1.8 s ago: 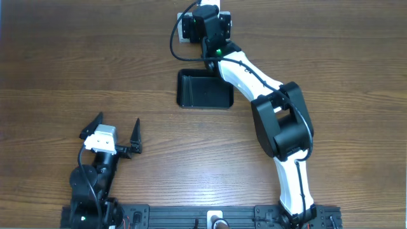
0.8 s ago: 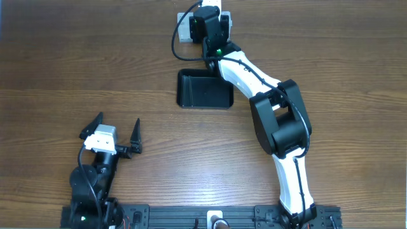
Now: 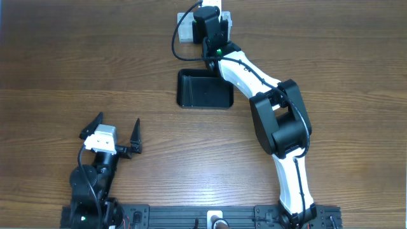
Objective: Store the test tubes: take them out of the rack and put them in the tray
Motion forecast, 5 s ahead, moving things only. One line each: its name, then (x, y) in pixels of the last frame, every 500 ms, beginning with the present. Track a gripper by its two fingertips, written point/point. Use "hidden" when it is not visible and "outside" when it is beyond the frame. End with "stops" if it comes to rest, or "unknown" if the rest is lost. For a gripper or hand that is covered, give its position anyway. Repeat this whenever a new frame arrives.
clear test tube: hidden hidden hidden hidden hidden hidden (218, 67) (215, 73) (211, 82) (208, 89) (208, 91)
robot's right gripper: (205, 18)/(212, 18) (206, 18)/(211, 18) (208, 18)/(210, 18) (208, 18)/(210, 18) (209, 15)/(210, 15) outside (222, 38)/(224, 38) (212, 70)/(213, 70) (211, 73)/(212, 73) (208, 75)/(209, 75) (206, 75)/(211, 75)

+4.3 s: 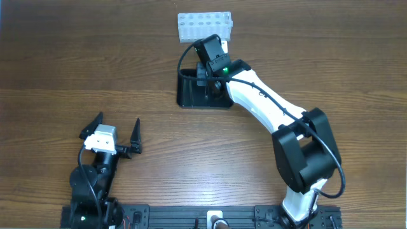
clear test tube: (208, 88) (208, 90) (211, 93) (217, 95) stops
robot's right gripper: (209, 73)/(210, 73) (207, 76)/(210, 76) (203, 76)/(209, 76) (220, 42)/(235, 43) (213, 8)/(246, 2) (213, 13)/(243, 9) (219, 17)/(247, 14) (224, 19)/(247, 16) (229, 18)/(241, 17) (226, 14)/(238, 13) (224, 16)/(236, 14)

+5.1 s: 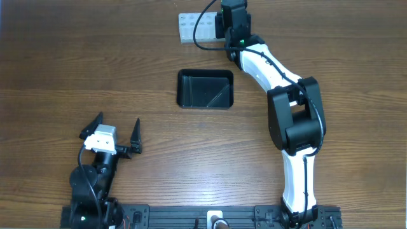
clear test tube: hidden hidden hidden hidden hidden hidden (224, 66) (223, 72) (221, 80) (220, 88) (218, 91)
robot's right gripper: (223, 15)/(235, 13) (225, 13)/(232, 13) (227, 13)/(230, 13) (226, 12)/(227, 12) (227, 9)/(229, 8) outside (225, 41)/(227, 41) (221, 67)/(223, 67) (220, 71)/(222, 71) (218, 75)/(221, 75) (216, 79)/(220, 79)

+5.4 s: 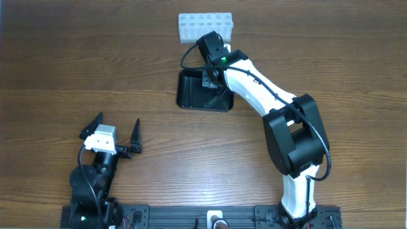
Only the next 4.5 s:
clear test tube: (219, 94) (225, 94) (223, 94) (226, 94) stops
robot's right gripper: (214, 79)/(220, 79) (206, 67)/(225, 67) (243, 46)/(272, 45) (301, 77)/(343, 79) (290, 110)/(330, 111) (281, 114)/(316, 115) (285, 115)/(320, 117) stops

